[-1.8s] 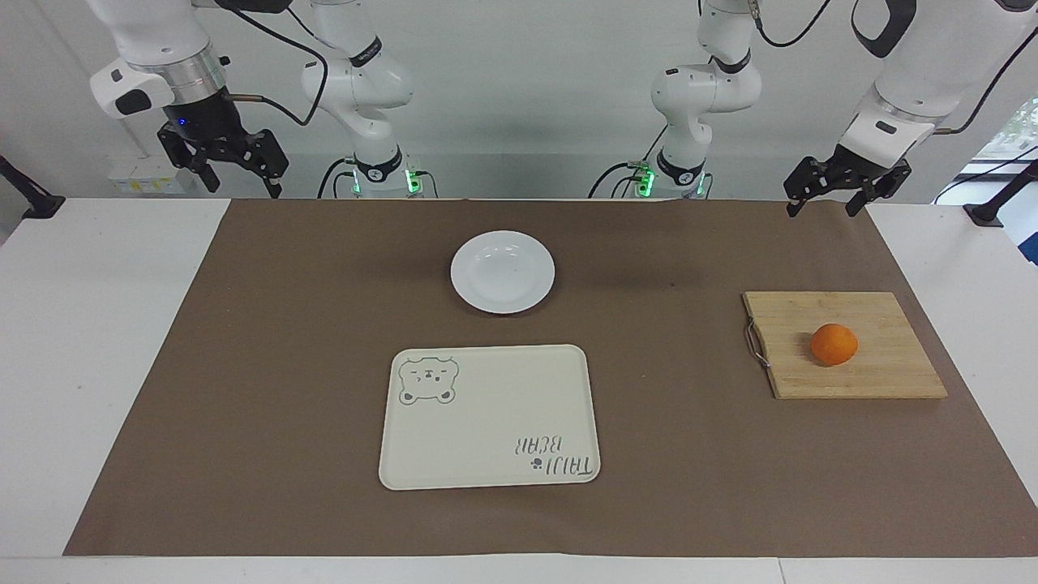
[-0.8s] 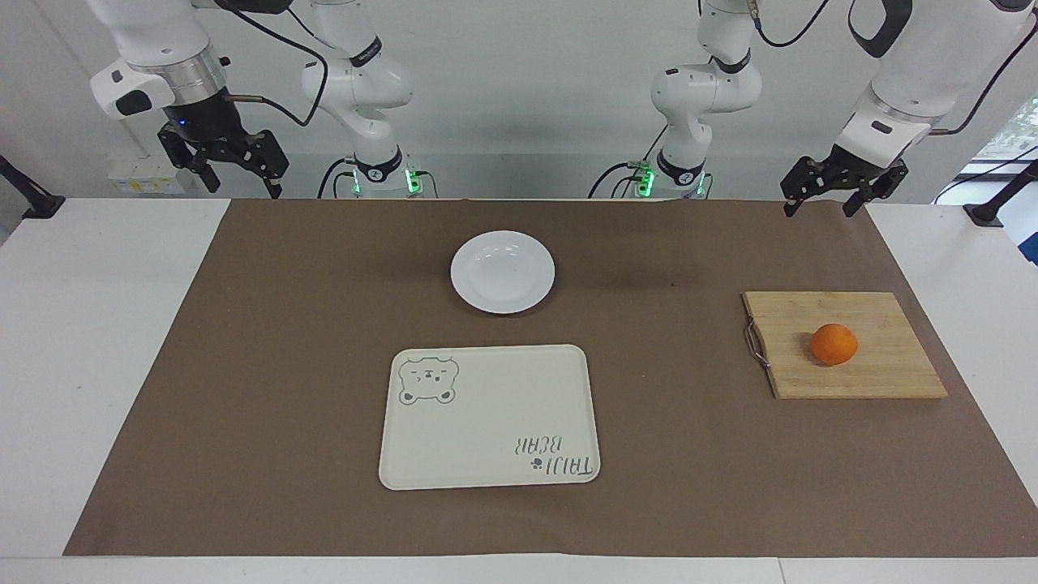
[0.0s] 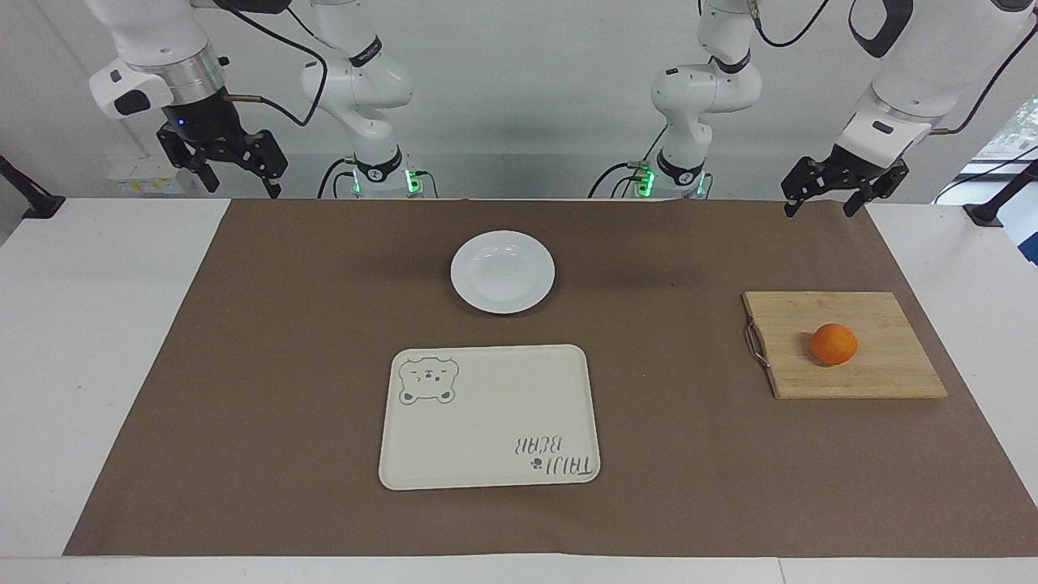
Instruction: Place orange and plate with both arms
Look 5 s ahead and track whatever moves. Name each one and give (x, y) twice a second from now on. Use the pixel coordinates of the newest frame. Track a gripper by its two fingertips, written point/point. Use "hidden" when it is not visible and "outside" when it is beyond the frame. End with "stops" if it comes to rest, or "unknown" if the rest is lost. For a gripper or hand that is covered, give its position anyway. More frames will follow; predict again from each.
orange: (834, 344) (834, 344) (834, 344) (834, 344) (834, 344) (834, 344) (834, 344) (834, 344) (836, 344) (847, 328) (835, 305)
robot's left gripper: (793, 212)/(848, 211) (794, 212)/(849, 210) (798, 214)/(853, 212) (817, 229)/(872, 227) (843, 247)/(897, 248) (854, 282)/(907, 285) (840, 320)/(889, 324) (821, 344)/(867, 349) (811, 350)/(846, 353) (828, 339)/(863, 340) (825, 299)/(864, 300)

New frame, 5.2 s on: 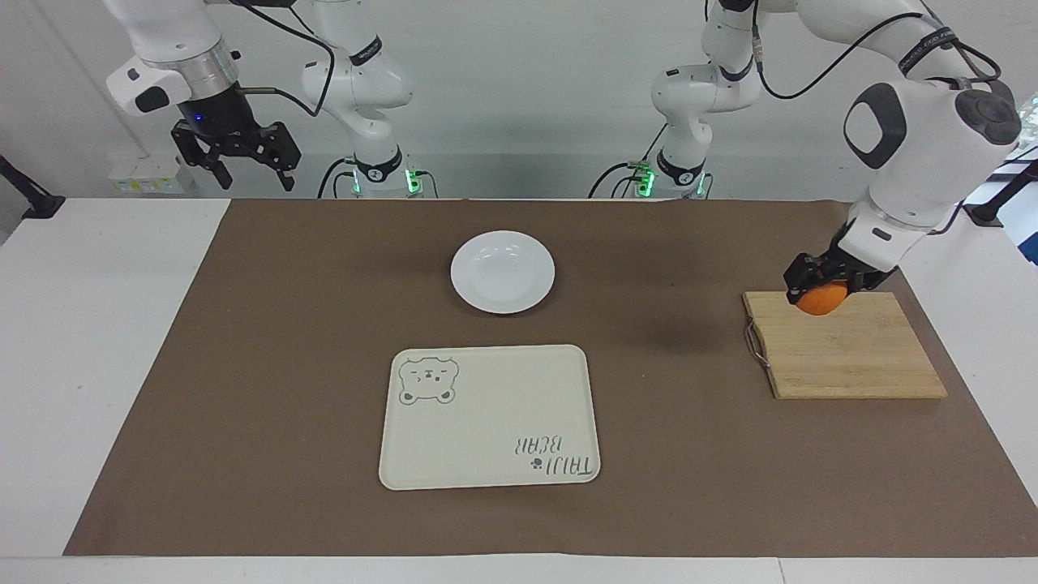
orange: (821, 295) (712, 280) (650, 266) (617, 256) (521, 247) (506, 260) stops
robot's left gripper: (798, 299)/(838, 298) (698, 294)/(738, 289) (599, 268)/(637, 261) (519, 256)/(554, 251) (492, 262)/(524, 258) (485, 272)/(518, 268) (508, 277)/(551, 270) (609, 307)/(656, 300) (721, 279)/(773, 280) (785, 230)/(840, 233) (798, 216)/(855, 217)
robot's right gripper: (230, 184)/(288, 187) (230, 185)/(288, 187) (249, 193)/(304, 189) (254, 191)/(308, 185) (259, 192)/(312, 184) (285, 204)/(331, 192) (336, 244)/(375, 227) (395, 275)/(427, 256) (433, 282)/(459, 261) (449, 276)/(473, 256) (461, 268)/(482, 250)

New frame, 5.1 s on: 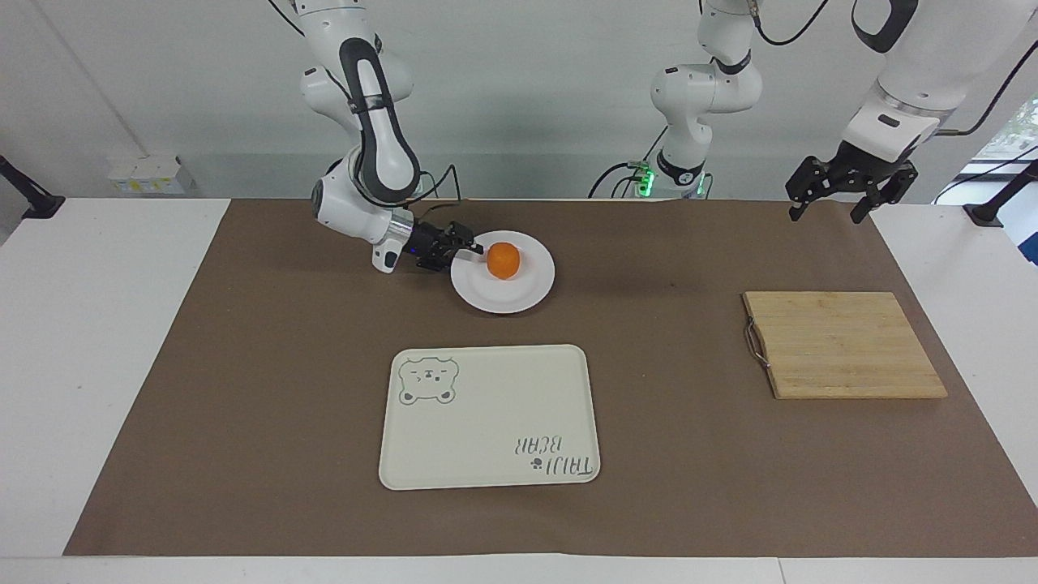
orange: (503, 260) (512, 254) (525, 253) (541, 262) (550, 261) (547, 320) (537, 374) (535, 397) (536, 390) (531, 384) (523, 376)
white plate: (503, 271) (508, 267) (511, 271) (518, 274) (527, 276) (520, 335) (506, 388) (503, 403) stops
robot's right gripper: (464, 267)/(482, 252) (473, 263)/(474, 261) (475, 264)/(477, 263) (485, 262)/(486, 261) (492, 273)/(494, 272) (485, 313)/(486, 312) (470, 359)/(472, 358) (468, 376)/(469, 376) (470, 373)/(471, 373) (467, 371)/(468, 371) (449, 371)/(463, 369)

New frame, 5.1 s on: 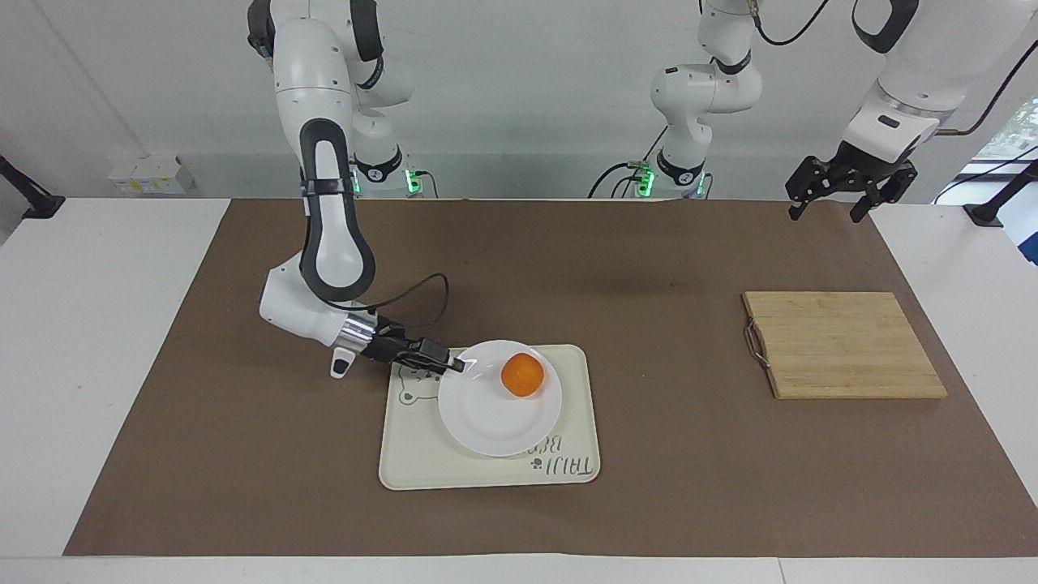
robot's right gripper: (445, 371)/(461, 368) (411, 363)/(441, 360) (348, 342)/(393, 339) (287, 307)/(336, 307) (246, 260)/(299, 262) (228, 209)/(284, 211) (224, 186)/(282, 189) stops

